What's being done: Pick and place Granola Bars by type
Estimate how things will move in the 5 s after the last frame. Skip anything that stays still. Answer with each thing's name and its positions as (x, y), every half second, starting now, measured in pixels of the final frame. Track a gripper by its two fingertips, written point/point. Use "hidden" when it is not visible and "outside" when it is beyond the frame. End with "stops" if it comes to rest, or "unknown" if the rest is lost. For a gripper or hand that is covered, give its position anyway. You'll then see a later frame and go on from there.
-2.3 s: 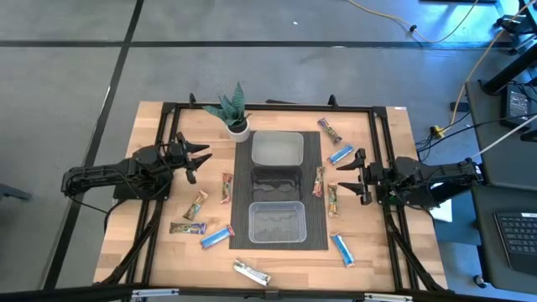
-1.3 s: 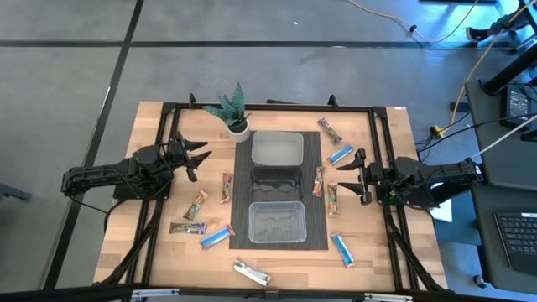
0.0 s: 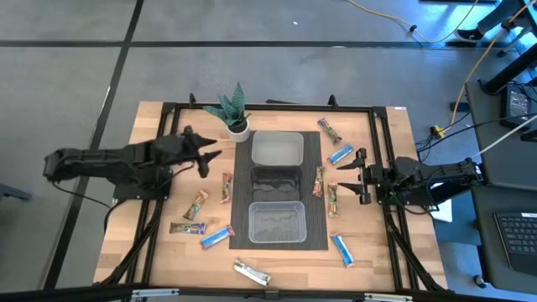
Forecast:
robot's left gripper: (217, 143)/(221, 152) (220, 159)/(227, 163) (221, 168)/(228, 173) (225, 168)/(234, 176) (225, 175)/(235, 181) (222, 178)/(233, 182) (221, 183)/(232, 188) (220, 184)/(231, 189) (220, 185)/(229, 189) (223, 185)/(227, 188) (225, 183)/(229, 186)

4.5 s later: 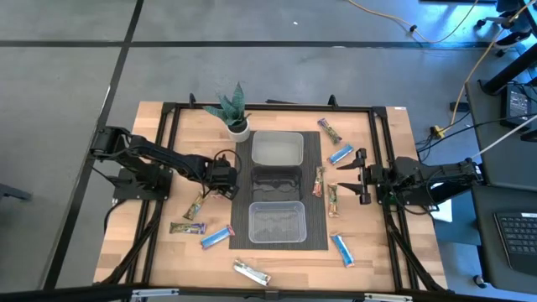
red and green granola bar: (223, 190) (223, 189) (240, 168) (256, 147) (266, 140) (272, 143) (277, 145) (280, 150) stops
robot's left gripper: (223, 185)/(227, 188) (225, 183)/(229, 186) (235, 171)/(238, 174) (257, 144)/(259, 148) (275, 135)/(276, 140) (278, 145)/(279, 149) (279, 145)/(280, 149) (280, 145)/(282, 150) (282, 138)/(283, 144) (280, 131)/(281, 139) (272, 160)/(272, 169)
robot's right gripper: (338, 183)/(337, 169) (338, 183)/(337, 169) (338, 183)/(337, 169) (338, 183)/(337, 169) (339, 182)/(338, 167) (339, 182)/(338, 167) (339, 170)/(341, 157) (332, 171)/(336, 160) (333, 184)/(340, 177) (325, 191)/(333, 183) (329, 193)/(339, 188)

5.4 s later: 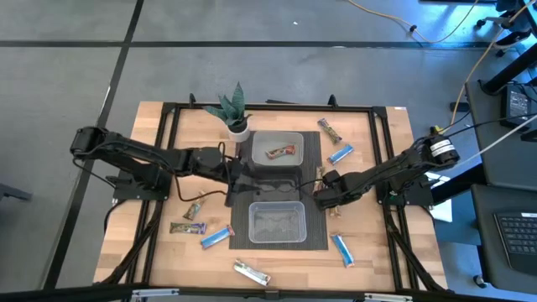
orange and green granola bar: (333, 200) (333, 200) (332, 202) (329, 203) (305, 205) (285, 189) (280, 177) (278, 180) (274, 184) (269, 187) (269, 188)
robot's left gripper: (263, 180)/(261, 188) (256, 189)/(254, 197) (256, 189)/(254, 197) (254, 190)/(253, 198) (241, 200)/(240, 206) (222, 203)/(224, 209) (222, 203)/(223, 208) (222, 203)/(224, 208) (222, 203)/(224, 208) (223, 203)/(225, 208) (218, 206)/(218, 216)
robot's right gripper: (328, 199)/(339, 194) (328, 197)/(338, 192) (329, 199)/(335, 195) (329, 200)/(332, 197) (294, 207)/(295, 203) (278, 187)/(278, 182) (276, 178)/(276, 174) (276, 178)/(276, 175) (275, 186)/(275, 180) (279, 178)/(280, 172) (297, 177)/(299, 171)

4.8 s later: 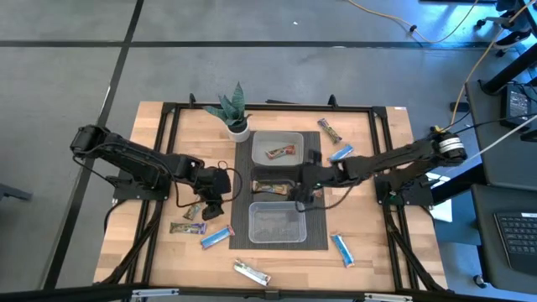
blue and green granola bar: (188, 228) (188, 228) (188, 228) hidden hidden hidden hidden hidden (193, 225) (226, 212) (254, 206)
robot's left gripper: (223, 204)/(223, 213) (208, 213)/(207, 225) (194, 218)/(194, 231) (192, 220)/(193, 233) (192, 221)/(194, 233) (192, 222)/(195, 233) (192, 225)/(194, 232) (192, 226)/(193, 232) (198, 223)/(199, 228) (240, 207)/(240, 214) (261, 199)/(261, 205)

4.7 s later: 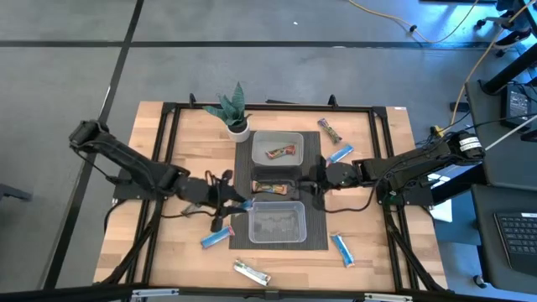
blue and green granola bar: (241, 206) (263, 206) (271, 214) (273, 216) (277, 222) (280, 224) stops
robot's left gripper: (250, 203)/(249, 209) (269, 204)/(268, 210) (277, 213)/(276, 219) (278, 214)/(277, 220) (279, 216)/(277, 223) (275, 205)/(272, 217) (254, 182)/(253, 195) (248, 183)/(247, 195) (248, 183)/(247, 196) (242, 181)/(243, 192) (230, 177)/(234, 185)
robot's right gripper: (296, 188)/(297, 181) (296, 179)/(298, 173) (313, 177)/(317, 173) (313, 178)/(317, 174) (313, 183)/(317, 179) (312, 183)/(318, 178) (314, 179)/(326, 174) (312, 181)/(325, 177) (314, 181)/(322, 179) (320, 178)/(326, 176) (305, 157)/(310, 153)

